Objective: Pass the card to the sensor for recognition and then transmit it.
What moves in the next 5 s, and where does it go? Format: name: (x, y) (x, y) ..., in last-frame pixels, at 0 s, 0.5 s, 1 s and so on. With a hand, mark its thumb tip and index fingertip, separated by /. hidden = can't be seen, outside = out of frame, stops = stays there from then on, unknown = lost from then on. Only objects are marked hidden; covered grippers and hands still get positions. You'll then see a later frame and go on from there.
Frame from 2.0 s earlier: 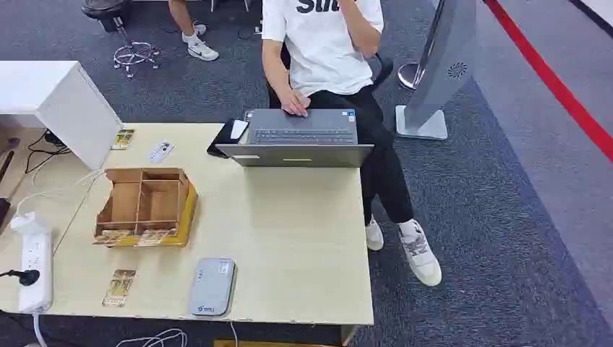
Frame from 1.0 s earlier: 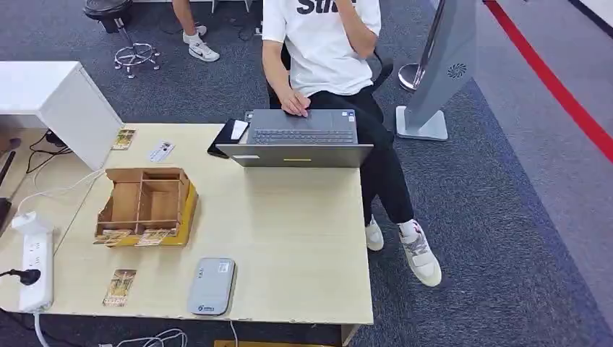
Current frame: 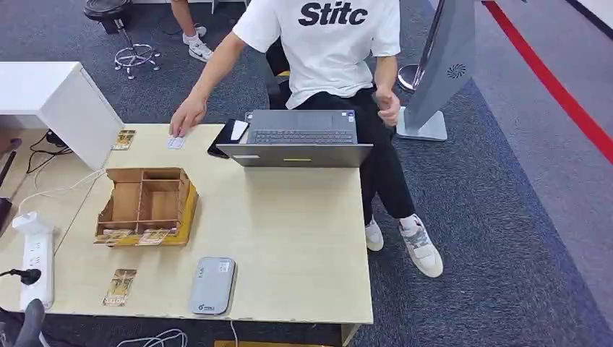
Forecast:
white card: (177, 140) (187, 127) (179, 135) (162, 146) (149, 146) (142, 138) (152, 155) (185, 210) (203, 267) (203, 267) (165, 198)
grey robot hand: (36, 302)/(1, 321) (52, 259)/(1, 254) (112, 213)/(32, 174) (143, 182)/(89, 122) (144, 162)/(118, 108) (142, 144)/(135, 117) (157, 158)/(157, 148) (193, 214)/(195, 204) (206, 271)/(208, 261) (206, 271)/(208, 261) (168, 201)/(169, 191)
human hand on the left: (190, 126)/(181, 136) (188, 118)/(181, 125) (177, 127)/(167, 134) (164, 140)/(149, 142) (154, 139)/(137, 143) (148, 133)/(137, 139) (159, 132)/(153, 135) (171, 139)/(166, 141) (172, 139)/(167, 141) (172, 140)/(168, 142) (175, 132)/(170, 135)
human hand on the right: (379, 104)/(379, 114) (367, 142)/(372, 157) (369, 144)/(373, 158) stops

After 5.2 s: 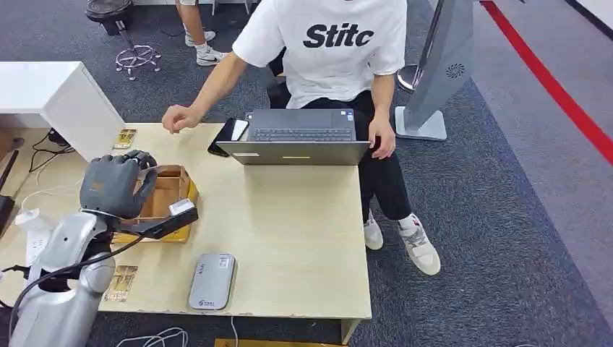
white card: (150, 170) (150, 159) (158, 149) (171, 140) (172, 150) (172, 150) (172, 150) (172, 150) (172, 150) hidden (172, 150)
grey robot hand: (153, 173)/(153, 163) (153, 162)/(154, 152) (161, 176)/(158, 146) (176, 223)/(175, 164) (177, 261)/(187, 206) (161, 260)/(172, 208) (148, 258)/(158, 208) (147, 251)/(155, 200) (153, 246)/(158, 196) (158, 244)/(163, 203) (159, 242)/(163, 205)
human hand on the left: (176, 129)/(170, 132) (170, 160)/(152, 147) (169, 151)/(161, 149) (176, 138)/(168, 144) (177, 143)/(170, 147) (178, 144)/(170, 148) (179, 145)/(170, 150) (182, 150)/(165, 153) (186, 164)/(157, 165) (186, 175)/(159, 177) (185, 174)/(159, 177)

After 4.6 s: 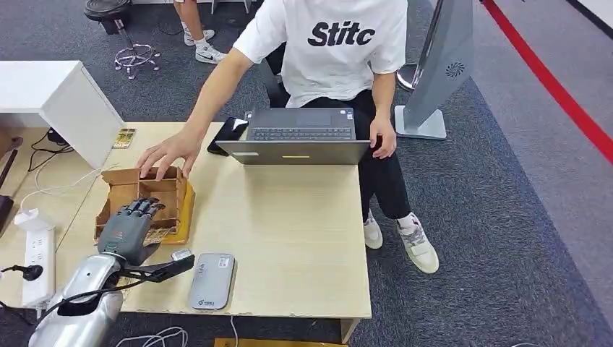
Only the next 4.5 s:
yellow printed ticket: (154, 236) (153, 234) (150, 220) (143, 201) (136, 182) (130, 167) (134, 148) (133, 126) (124, 134) (126, 130)
grey robot hand: (158, 244)/(163, 205) (159, 242)/(163, 205) (155, 223)/(155, 213) (148, 204)/(147, 194) (140, 185)/(139, 175) (134, 170)/(133, 160) (140, 176)/(133, 146) (108, 195)/(92, 146) (38, 252)/(20, 236) (24, 314)/(0, 324)
human hand on the left: (186, 175)/(159, 177) (185, 173)/(159, 176) (186, 172)/(160, 174) (183, 170)/(154, 172) (180, 169)/(148, 170) (177, 168)/(143, 168) (165, 147)/(143, 151) (143, 120)/(136, 128) (133, 121)/(125, 127) (133, 119)/(125, 122)

